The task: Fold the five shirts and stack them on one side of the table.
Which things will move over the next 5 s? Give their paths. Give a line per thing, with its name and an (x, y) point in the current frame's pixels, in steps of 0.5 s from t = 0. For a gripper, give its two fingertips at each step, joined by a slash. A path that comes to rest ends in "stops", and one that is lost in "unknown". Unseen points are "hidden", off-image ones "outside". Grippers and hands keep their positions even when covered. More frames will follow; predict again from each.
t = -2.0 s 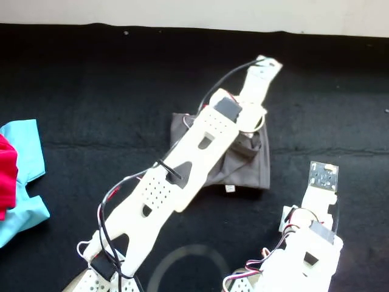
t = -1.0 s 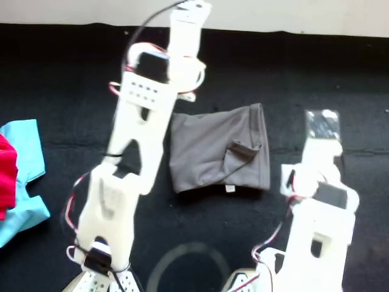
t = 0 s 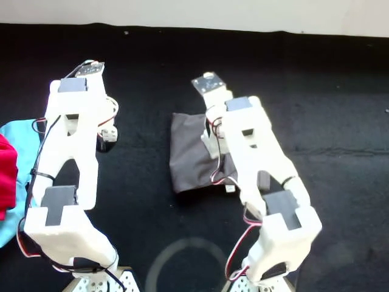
left gripper: (86, 150)/(103, 151) (86, 149)/(103, 151) (86, 149)/(103, 150) (93, 145)/(106, 146) (121, 132)/(128, 133) (175, 131)/(181, 133) (176, 130)/(182, 131) (174, 130)/(180, 131) (161, 128)/(167, 129) (174, 165)/(180, 166) (176, 179)/(181, 180)
right gripper: (225, 159)/(232, 157) (241, 163)/(248, 161) (257, 167)/(264, 165) (257, 159)/(264, 157) (260, 178)/(267, 176) (262, 177)/(268, 175) (261, 180)/(267, 178) (264, 176)/(270, 175) (271, 144)/(278, 143) (265, 123)/(272, 121) (261, 121)/(267, 120)

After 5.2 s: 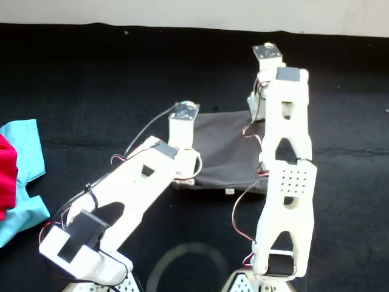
grey folded shirt: (221, 151) (221, 152) (221, 152) (221, 152) (221, 152) (227, 149) (261, 133) (306, 116) (309, 114) (312, 113) (314, 112)
left gripper: (176, 184)/(182, 186) (175, 172)/(181, 173) (129, 157)/(135, 156) (124, 160)/(130, 159) (122, 162)/(128, 161) (119, 163)/(125, 161) (108, 165)/(114, 164) (102, 165)/(108, 163) (101, 164)/(107, 163) (100, 164)/(106, 162) (65, 165)/(71, 161)
right gripper: (260, 120)/(266, 119) (264, 119)/(271, 117) (260, 133)/(280, 130) (251, 134)/(275, 132) (249, 137)/(267, 135) (257, 138)/(264, 137) (293, 125)/(299, 125) (336, 112)/(343, 113) (341, 106)/(350, 108) (346, 100)/(357, 103) (345, 96)/(357, 99)

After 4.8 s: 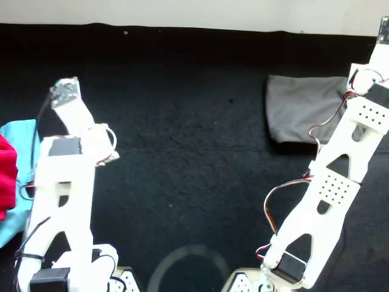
turquoise printed shirt: (19, 181) (19, 181) (19, 181) (19, 181) (19, 181) (77, 175) (134, 169) (165, 164) (152, 161) (140, 159) (94, 153)
red shirt: (5, 175) (5, 175) (5, 175) (5, 175) (9, 170) (30, 152) (52, 133) (64, 122) (64, 122) (60, 121) (39, 116)
left gripper: (100, 163)/(106, 161) (12, 169)/(19, 162) outside outside outside outside outside (201, 136)/(222, 143) (106, 130)/(125, 130) (79, 141)/(102, 135) outside
right gripper: (349, 96)/(361, 100) (339, 95)/(351, 99) (334, 85)/(346, 89) (312, 128)/(325, 130) (291, 180)/(300, 182) (286, 190)/(295, 192) (281, 201)/(290, 202) (278, 207)/(287, 207) stops

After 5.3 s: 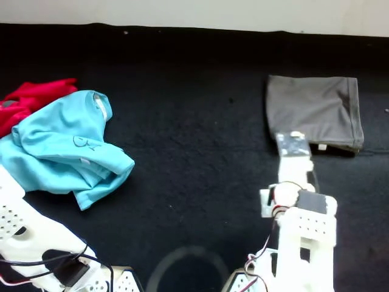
turquoise printed shirt: (67, 150) (67, 150) (67, 150) (75, 148) (95, 144) (115, 140) (133, 149) (146, 167) (150, 170) stops
red shirt: (27, 113) (27, 113) (27, 113) (27, 113) (27, 115) (27, 117) (27, 119) stops
white shirt: hidden hidden hidden (4, 181) (5, 176) (7, 172) stops
left gripper: outside outside outside outside outside outside outside (19, 123)/(44, 111) (86, 142)/(111, 138) (166, 179)/(191, 183) (188, 189)/(214, 191)
right gripper: (274, 207)/(283, 207) (209, 183)/(217, 179) (133, 175)/(143, 166) (109, 170)/(120, 161) (136, 152)/(145, 145) (164, 134)/(170, 129) (191, 146)/(196, 143) (217, 180)/(223, 177) (247, 173)/(256, 171) (281, 164)/(294, 166) (300, 167)/(312, 170)

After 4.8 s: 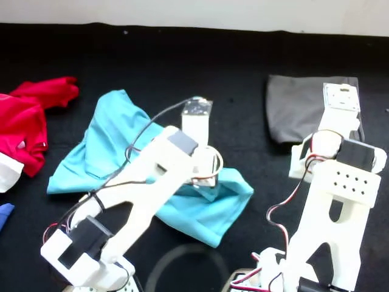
left gripper: (186, 187)/(213, 191) (191, 191)/(216, 190) (190, 183)/(216, 188) (190, 184)/(217, 190) (194, 182)/(225, 187) (193, 181)/(227, 184) (185, 180)/(219, 181) (179, 180)/(212, 179) (179, 177)/(212, 176) (180, 180)/(212, 179) (191, 180)/(219, 182)

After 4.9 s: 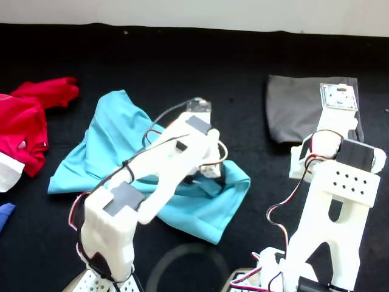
turquoise printed shirt: (149, 169) (148, 167) (137, 165) (125, 168) (116, 177) (112, 180) (117, 174) (141, 144) (163, 123) (174, 141) (182, 175)
left gripper: (191, 182)/(222, 186) (193, 169)/(205, 170) (117, 152)/(125, 152) (50, 180)/(57, 179) (32, 194)/(38, 191) (26, 200)/(30, 196) (29, 194)/(34, 190) (50, 151)/(55, 147) (69, 114)/(75, 111) (84, 131)/(90, 129) (101, 171)/(108, 171)
right gripper: (300, 167)/(312, 170) (300, 167)/(312, 170) (282, 150)/(295, 151) (233, 111)/(248, 108) (154, 126)/(169, 119) (124, 144)/(134, 138) (138, 135)/(144, 131) (182, 100)/(189, 97) (232, 92)/(239, 91) (249, 128)/(256, 127) (248, 179)/(256, 177)

